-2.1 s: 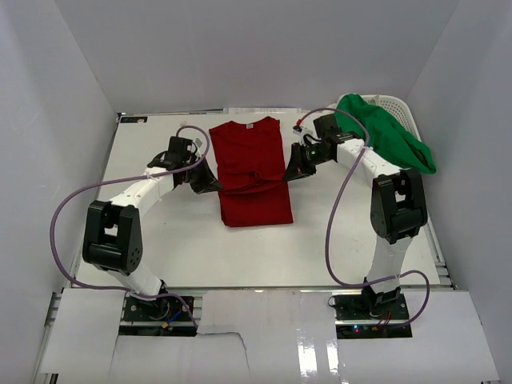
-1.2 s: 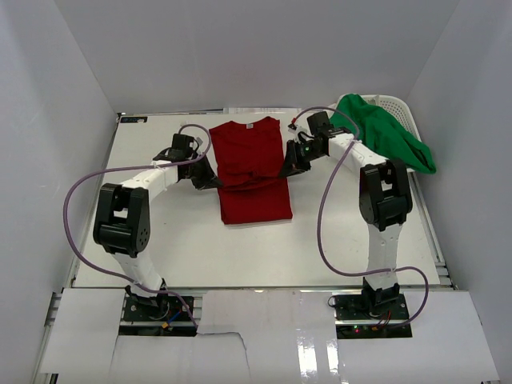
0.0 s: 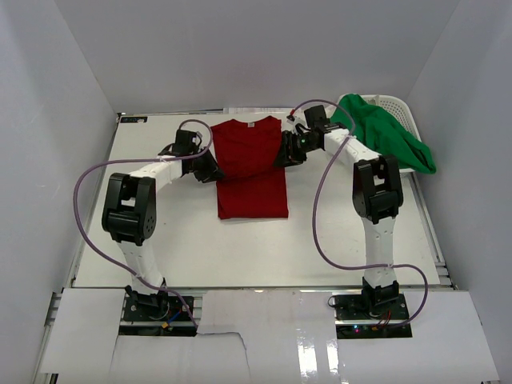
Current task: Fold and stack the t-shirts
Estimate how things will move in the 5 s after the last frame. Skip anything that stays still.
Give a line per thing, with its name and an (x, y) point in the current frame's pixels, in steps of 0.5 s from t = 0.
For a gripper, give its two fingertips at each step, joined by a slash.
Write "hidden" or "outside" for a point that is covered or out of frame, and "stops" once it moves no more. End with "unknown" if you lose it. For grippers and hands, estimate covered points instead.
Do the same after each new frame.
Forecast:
robot's left gripper: (219, 178)/(225, 174) (212, 168)/(224, 159) (217, 173)/(222, 170) (249, 203)/(249, 203) (252, 207)/(252, 207) (251, 213)/(251, 213) (251, 214)/(251, 214) (251, 214)/(251, 214) (231, 176)/(245, 172) (210, 226)/(225, 218) (211, 226)/(225, 218)
robot's right gripper: (273, 165)/(279, 166) (271, 166)/(281, 168) (258, 173)/(267, 174) (248, 176)/(248, 176) (237, 179)/(237, 179) (238, 185)/(238, 185) (232, 169)/(233, 170) (240, 129)/(242, 127) (262, 201)/(277, 200) (278, 213)/(294, 215) (280, 213)/(294, 216)

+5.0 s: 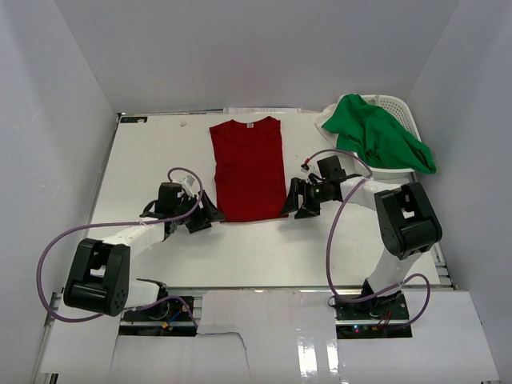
red t-shirt: (250, 170) (250, 170) (250, 170) (250, 170) (250, 170) (250, 170) (251, 178) (252, 193) (256, 203) (257, 201) (256, 194)
robot's left gripper: (211, 225)/(225, 217) (209, 225)/(223, 217) (207, 221)/(220, 213) (213, 218)/(224, 211) (217, 216)/(226, 210) (223, 216)/(225, 215) (225, 222)/(225, 222) (226, 242)/(226, 242) (228, 249)/(228, 249) (227, 237)/(227, 237) (226, 221)/(226, 221)
robot's right gripper: (281, 213)/(295, 216) (279, 210)/(287, 213) (283, 214)/(283, 214) (283, 214)/(283, 214) (283, 214)/(283, 214) (283, 214)/(283, 214) (284, 219)/(284, 219) (289, 240)/(289, 240) (292, 250)/(292, 250) (293, 243)/(293, 243) (291, 226)/(291, 226)

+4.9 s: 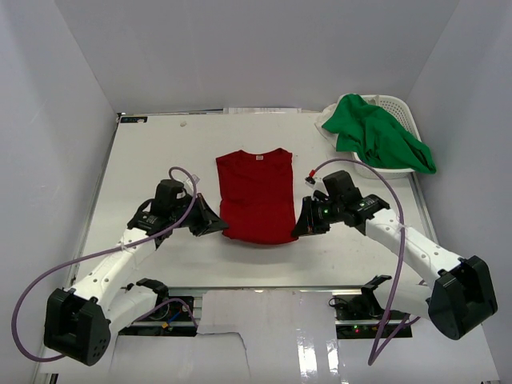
red t-shirt: (257, 198) (255, 188) (255, 183) (255, 182) (255, 181) (255, 178) (256, 175) (257, 172) stops
robot's left gripper: (227, 226)/(227, 226) (221, 205)/(221, 205) (225, 183)/(225, 183) (223, 175)/(223, 175) (226, 167)/(226, 167) (229, 160)/(229, 160) (230, 160)/(230, 160) (231, 156)/(232, 155) (223, 152)/(229, 144) (221, 135)/(227, 128) (233, 146)/(241, 142)
robot's right gripper: (292, 233)/(293, 233) (289, 209)/(290, 209) (285, 189)/(286, 189) (285, 178)/(285, 178) (283, 170)/(283, 170) (282, 160)/(283, 160) (283, 159)/(283, 159) (281, 149)/(286, 150) (278, 157)/(286, 159) (275, 144)/(284, 144) (263, 139)/(272, 139)

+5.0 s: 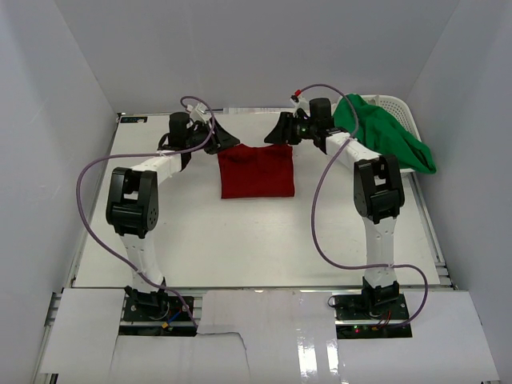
robot's left gripper: (233, 145)/(240, 141) (228, 136)/(240, 135) (228, 133)/(237, 143) (236, 134)/(241, 149) (238, 144)/(241, 157) (239, 144)/(241, 157) (239, 151)/(241, 158) (239, 149)/(239, 149) (237, 152)/(237, 152) (234, 148)/(236, 151) (225, 129)/(238, 144)
robot's right gripper: (265, 140)/(274, 139) (265, 148)/(277, 145) (275, 148)/(285, 135) (284, 148)/(290, 133) (283, 154)/(287, 143) (283, 154)/(285, 149) (283, 148)/(283, 148) (284, 147)/(284, 147) (287, 148)/(287, 147) (287, 148)/(289, 144) (287, 146)/(294, 137)

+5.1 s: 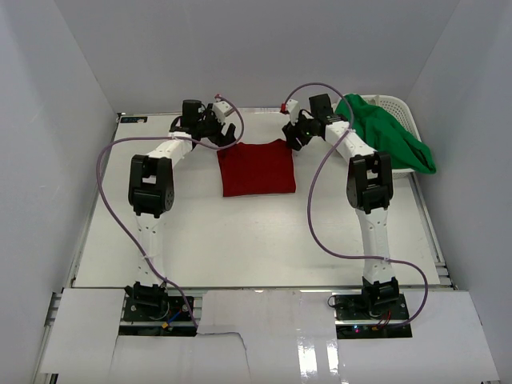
robot's left gripper: (223, 126)/(236, 141) (208, 118)/(227, 128) (240, 147)/(240, 147) (260, 180)/(260, 180) (261, 185)/(261, 185) (261, 188)/(261, 188) (257, 195)/(257, 195) (257, 198)/(257, 198) (258, 166)/(258, 166) (245, 146)/(245, 146) (244, 147)/(244, 147)
robot's right gripper: (287, 145)/(294, 135) (285, 128)/(291, 123) (270, 136)/(270, 136) (254, 152)/(254, 152) (253, 158)/(253, 158) (253, 163)/(253, 163) (251, 157)/(251, 157) (259, 135)/(260, 135) (265, 136)/(265, 136) (265, 165)/(265, 165) (266, 180)/(266, 180)

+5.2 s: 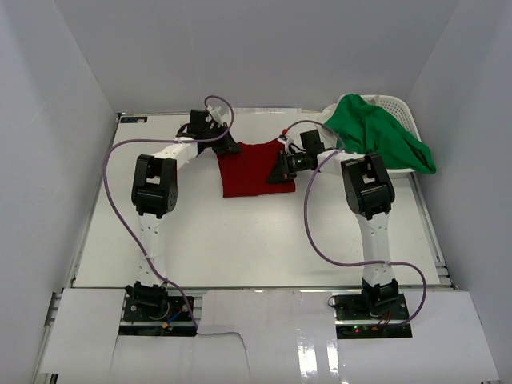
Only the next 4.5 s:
robot's left gripper: (241, 149)/(241, 149) (224, 146)/(224, 146) (205, 131)/(206, 130) (212, 142)/(222, 140) (217, 140)/(223, 138) (221, 148)/(228, 145) (228, 152)/(231, 151) (225, 152)/(226, 151) (211, 148)/(217, 146) (209, 151)/(218, 145)

